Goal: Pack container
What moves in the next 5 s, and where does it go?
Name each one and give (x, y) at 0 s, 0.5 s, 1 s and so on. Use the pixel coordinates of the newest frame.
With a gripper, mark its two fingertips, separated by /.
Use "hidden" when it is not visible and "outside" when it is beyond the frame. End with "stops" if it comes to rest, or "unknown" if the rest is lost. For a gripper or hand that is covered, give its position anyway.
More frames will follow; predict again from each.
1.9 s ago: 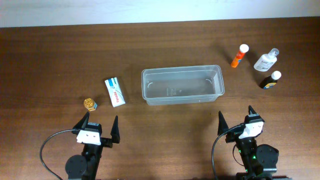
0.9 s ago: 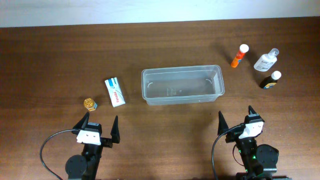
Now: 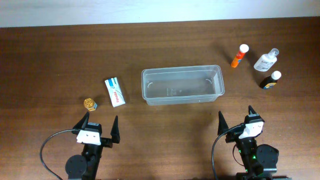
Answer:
robot's right gripper: (220, 112)/(246, 108) (220, 112)/(246, 108) (220, 112)/(246, 108) (220, 112)/(246, 107) (210, 116)/(231, 105) (214, 114)/(237, 97) (222, 69)/(248, 65) (217, 71)/(241, 72) (217, 74)/(241, 75) (220, 64)/(245, 63) (230, 34)/(258, 34)

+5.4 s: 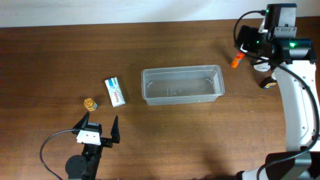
robot's right gripper: (241, 37)/(268, 44) (286, 56)/(305, 77) (282, 60)/(299, 82) (282, 68)/(295, 91) (285, 71)/(296, 93) (281, 65)/(291, 87) (273, 62)/(284, 83) (271, 66)/(282, 86) (270, 70)/(281, 90) (268, 73)/(279, 92) (269, 74)/(278, 89)

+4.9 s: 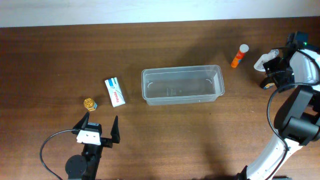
dark bottle with white cap: (270, 80) (270, 80) (270, 80) (270, 80) (270, 82) (270, 82) (270, 83) (269, 88) (271, 82) (244, 71) (219, 70)
robot's right gripper: (268, 73)/(279, 90) (270, 72)/(279, 88) (268, 74)/(277, 90) (269, 76)/(276, 87) (269, 79)/(274, 88) (270, 79)/(274, 88) (270, 80)/(274, 87) (270, 86)/(273, 91) (271, 83)/(275, 88) (239, 59)/(245, 62) (209, 65)/(215, 66)

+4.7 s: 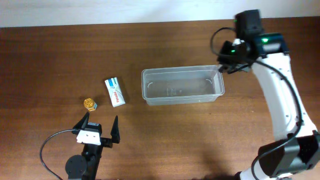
dark bottle with white cap: (226, 66) (214, 73) (209, 77) (208, 80) (206, 82) stops
robot's right gripper: (221, 60)/(228, 62) (207, 68)/(213, 68) (204, 73)/(211, 73) (201, 76)/(208, 77) (201, 81)/(207, 82) (200, 80)/(207, 81) (199, 79)/(207, 79) (204, 66)/(215, 66) (229, 40)/(255, 48) (269, 41)/(290, 59) (268, 46)/(289, 64)

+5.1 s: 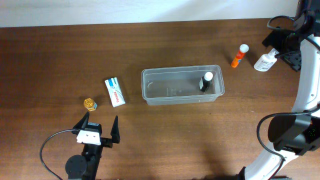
robot's right gripper: (268, 47)/(289, 65) (275, 49)/(296, 68) (279, 44)/(297, 65) (280, 37)/(295, 58) (272, 41)/(285, 61) (270, 42)/(280, 63) (269, 44)/(277, 64) (265, 49)/(273, 69) (266, 53)/(272, 70) (266, 56)/(271, 69) (265, 57)/(268, 70)

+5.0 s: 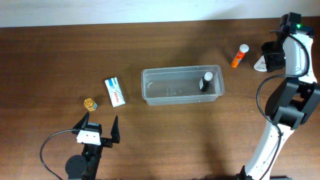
white bottle with clear cap: (266, 61) (266, 61) (266, 62) (266, 64) (266, 67) (257, 63) (247, 59) (216, 63) (199, 73) (187, 84) (184, 90)
robot's right gripper: (265, 57)/(268, 70) (265, 58)/(267, 67) (266, 59)/(267, 67) (267, 61)/(268, 66) (267, 64)/(268, 68) (279, 54)/(282, 59) (242, 53)/(248, 56) (206, 58)/(213, 59) (199, 64)/(207, 64) (193, 67)/(201, 67) (193, 62)/(201, 62)

